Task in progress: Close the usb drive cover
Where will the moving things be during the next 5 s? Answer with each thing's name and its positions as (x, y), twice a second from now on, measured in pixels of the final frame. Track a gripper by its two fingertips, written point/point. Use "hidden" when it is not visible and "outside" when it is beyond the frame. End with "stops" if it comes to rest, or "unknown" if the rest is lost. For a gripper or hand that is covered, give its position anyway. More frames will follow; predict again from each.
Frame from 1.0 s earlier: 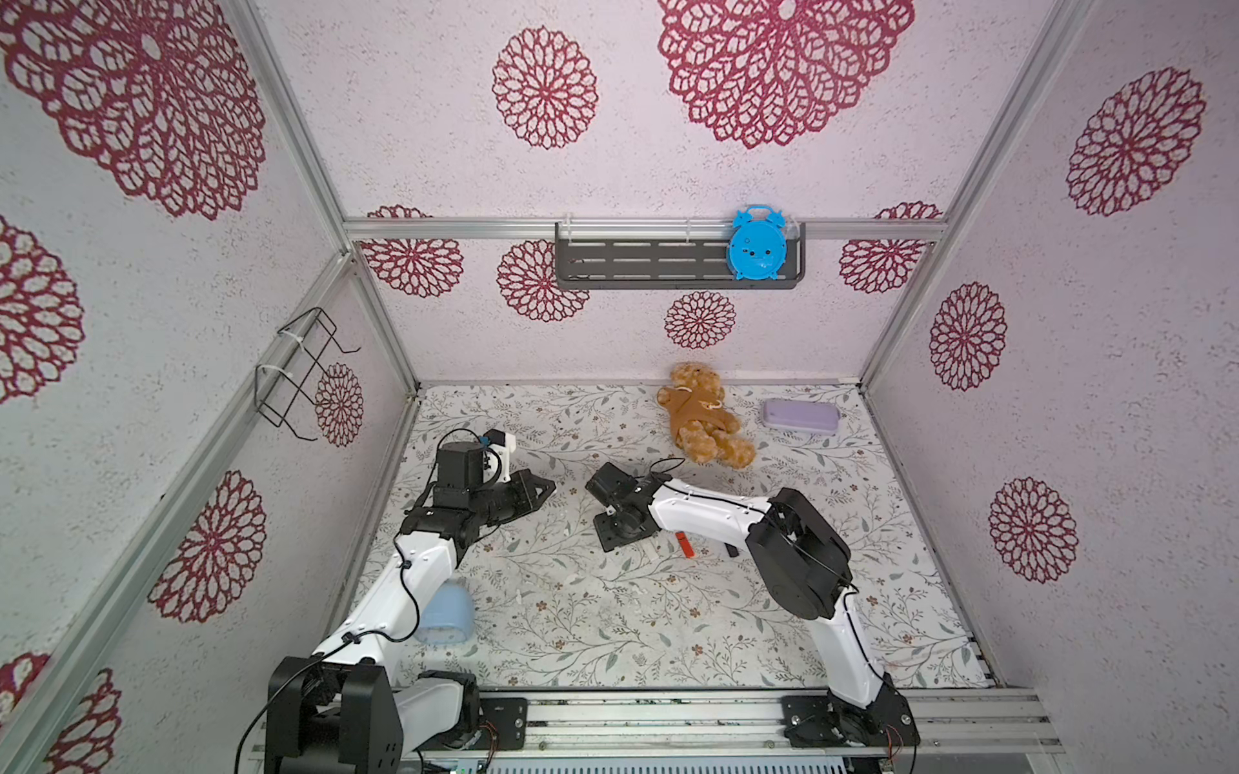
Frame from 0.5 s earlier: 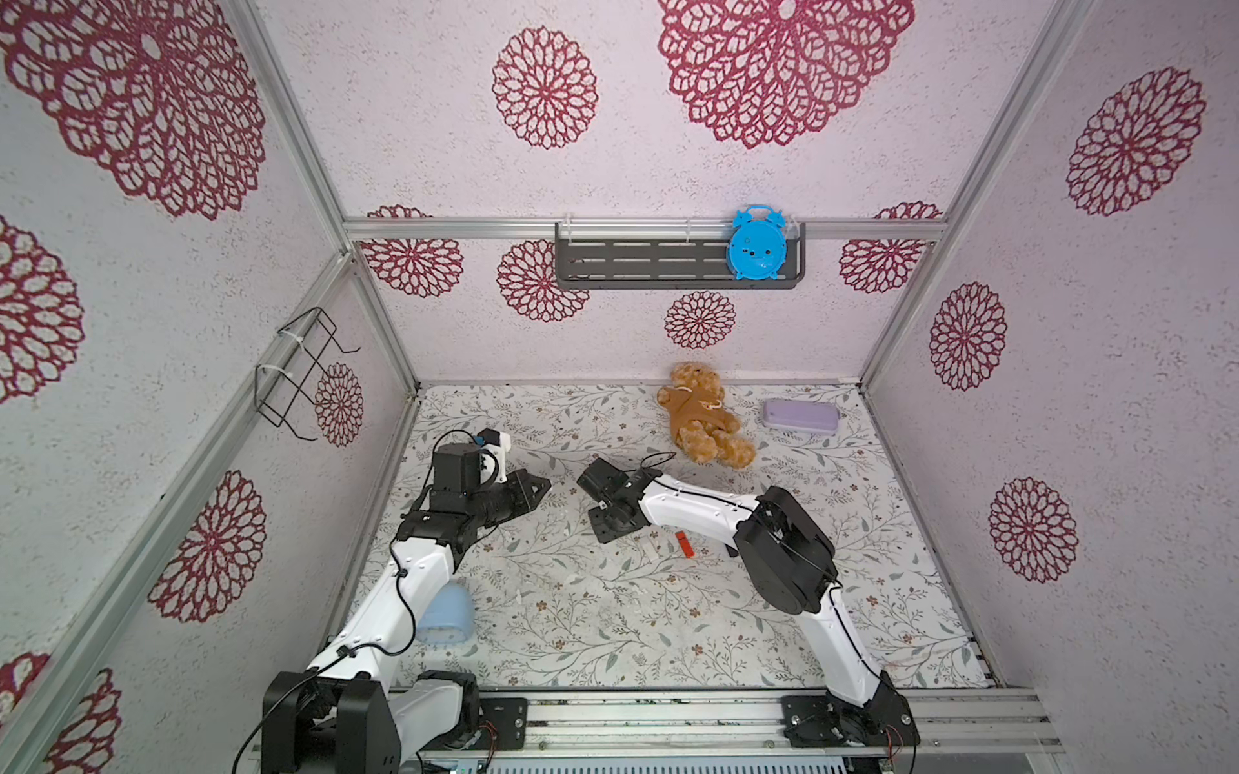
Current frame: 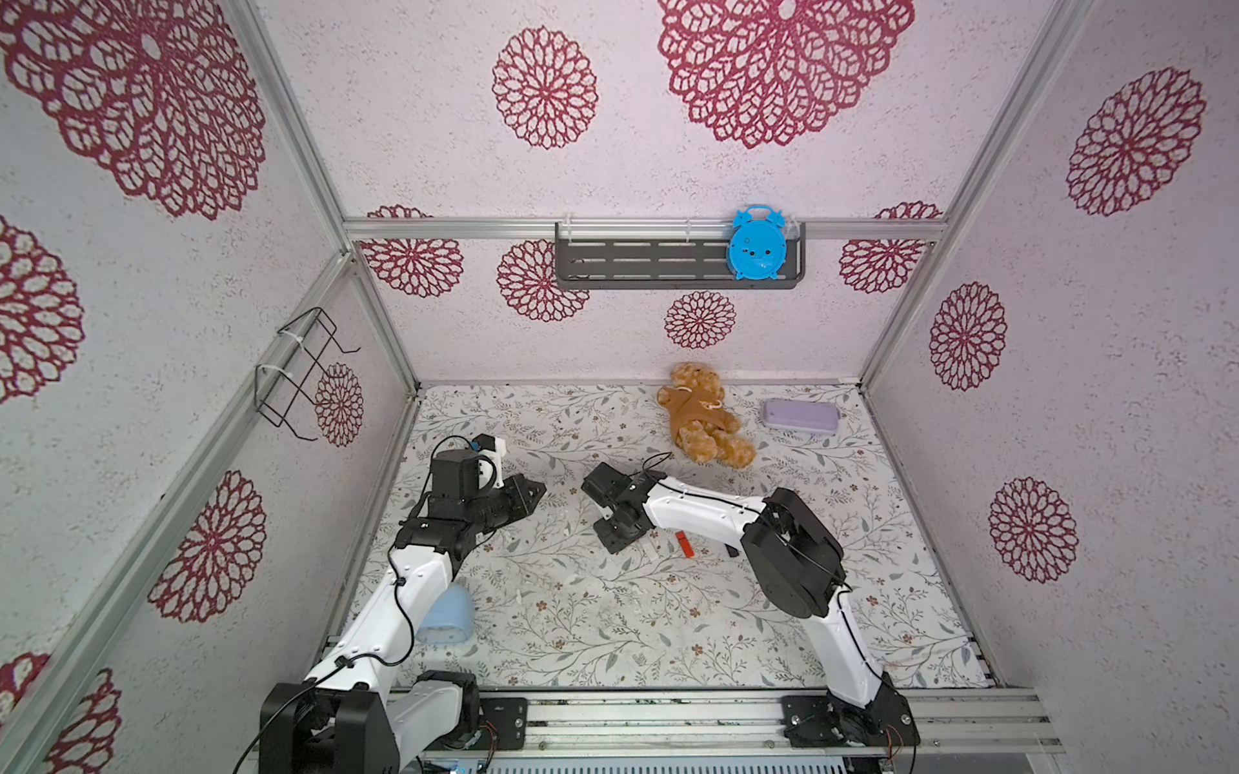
robot's left gripper: (540, 490)/(544, 488) (536, 495)/(540, 493) (536, 492)/(540, 490) (538, 493)/(541, 491) (565, 499)/(568, 497) (619, 507)/(621, 506) stops
robot's right gripper: (613, 540)/(622, 535) (637, 595)/(645, 583) (636, 595)/(644, 583) (635, 593)/(641, 585) (640, 574)/(646, 567) (640, 544)/(646, 535) (642, 532)/(649, 523) stops

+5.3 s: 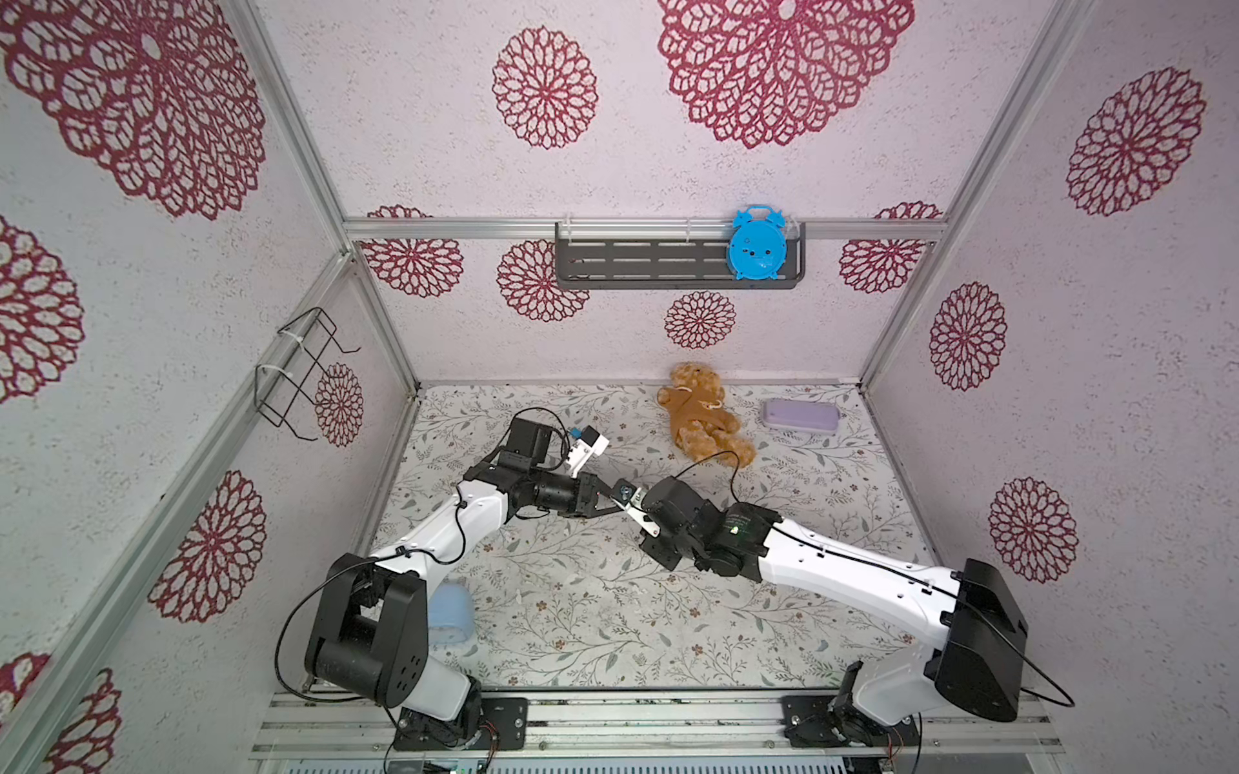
robot's left gripper: (626, 506)/(628, 506) (627, 506)/(629, 506) (628, 508)/(630, 507) (629, 507)/(631, 507) (629, 506)/(632, 506) (637, 504)/(640, 504) (612, 481)/(634, 482) (530, 473)/(576, 472) (462, 481)/(515, 469) (432, 500)/(484, 486) (438, 484)/(488, 477)
robot's right gripper: (647, 527)/(654, 518) (644, 525)/(650, 516) (643, 526)/(649, 517) (640, 522)/(645, 513) (639, 519)/(644, 510) (648, 520)/(653, 511) (678, 552)/(685, 545) (681, 595)/(688, 590) (676, 574)/(701, 559) (795, 493)/(852, 499) (791, 506)/(841, 508)

